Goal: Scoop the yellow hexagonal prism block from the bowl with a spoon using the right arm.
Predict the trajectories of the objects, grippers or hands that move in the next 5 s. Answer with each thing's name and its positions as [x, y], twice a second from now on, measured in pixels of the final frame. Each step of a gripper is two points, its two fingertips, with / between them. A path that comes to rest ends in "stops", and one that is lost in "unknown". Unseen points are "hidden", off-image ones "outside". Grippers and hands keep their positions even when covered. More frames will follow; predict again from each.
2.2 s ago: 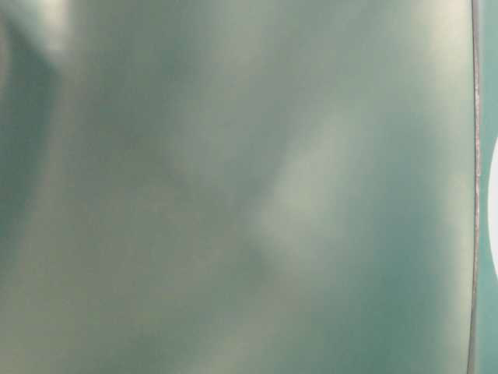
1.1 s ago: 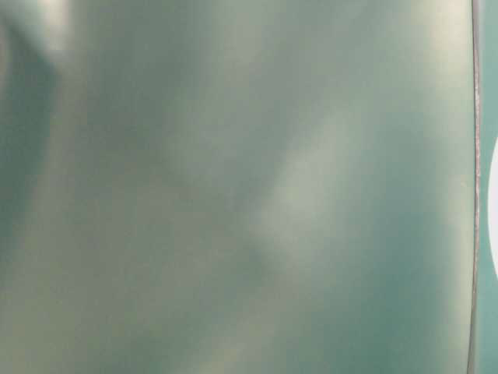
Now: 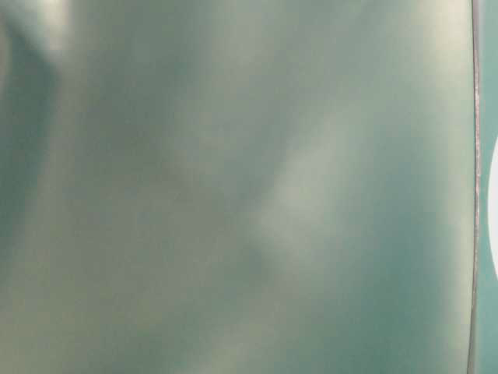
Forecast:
red plastic spoon: hidden hidden hidden hidden hidden hidden hidden hidden [443, 70] [462, 90] [484, 115]
robot's right gripper: outside outside outside outside outside outside outside outside outside/[398, 4] [412, 63]/[420, 61] [449, 104]/[453, 95]

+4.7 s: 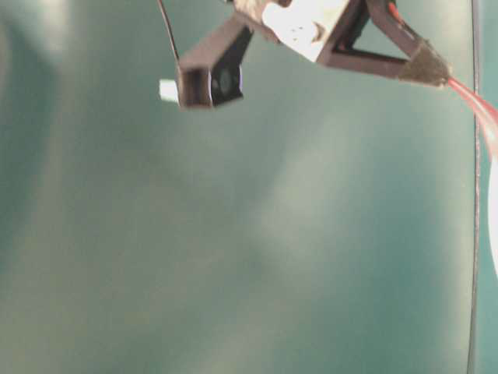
red plastic spoon: [475, 102] [490, 125] [493, 114] [496, 102] [496, 128] [496, 159] [496, 191] [490, 212] [462, 233] [406, 247] [350, 225]
yellow hexagonal prism block: hidden hidden hidden hidden hidden hidden hidden hidden [473, 316] [424, 318] [360, 289]
robot's right gripper: [432, 83]/[438, 78] [454, 112]/[456, 102] [476, 101]/[473, 90] outside/[496, 88] outside [493, 184]/[490, 166] [471, 205]/[470, 186] [446, 215]/[449, 195] [430, 224]/[436, 204] [361, 240]/[374, 221] [302, 214]/[320, 200]

